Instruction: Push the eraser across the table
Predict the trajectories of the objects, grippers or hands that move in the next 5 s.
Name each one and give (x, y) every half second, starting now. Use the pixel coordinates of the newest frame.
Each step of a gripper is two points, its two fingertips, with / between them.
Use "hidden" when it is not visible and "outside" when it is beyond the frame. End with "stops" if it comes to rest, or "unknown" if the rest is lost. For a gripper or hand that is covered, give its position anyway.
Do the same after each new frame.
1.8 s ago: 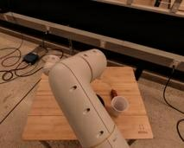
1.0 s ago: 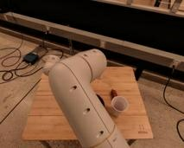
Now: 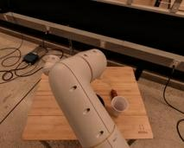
black eraser with orange label: hidden hidden hidden hidden (60, 75) (60, 75) (60, 75) (60, 75) (59, 76) (57, 77) (55, 81)
robot's right gripper: (63, 86)/(68, 71) (63, 86)/(68, 71) (63, 86)/(68, 71) (62, 83)/(68, 68) (60, 79)/(67, 65) (61, 72)/(67, 59) (63, 69)/(67, 55) (65, 68)/(69, 54) (65, 70)/(68, 56) (63, 72)/(66, 59) (60, 75)/(62, 60)

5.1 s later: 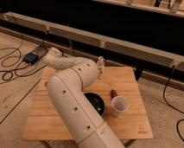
black eraser with orange label: (54, 81) (51, 85) (49, 88) (48, 89) (48, 89) (47, 90) (48, 91) (47, 92) (47, 95) (46, 98) (45, 100)
robot's right gripper: (59, 76)/(61, 61) (57, 80)/(58, 65) (53, 83)/(54, 68) (52, 86)/(52, 71) (50, 86)/(50, 71) (48, 85)/(46, 69) (48, 86)/(46, 71) (48, 89)/(47, 73) (48, 91)/(47, 76) (48, 96)/(48, 79) (48, 100)/(47, 83)

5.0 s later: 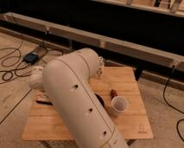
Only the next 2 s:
black eraser with orange label: (45, 100) (44, 107) (42, 114) (41, 120) (40, 124)
robot's right gripper: (48, 100)/(47, 83) (46, 104)/(45, 87) (44, 109)/(43, 91) (42, 116)/(41, 97) (41, 122)/(40, 102)

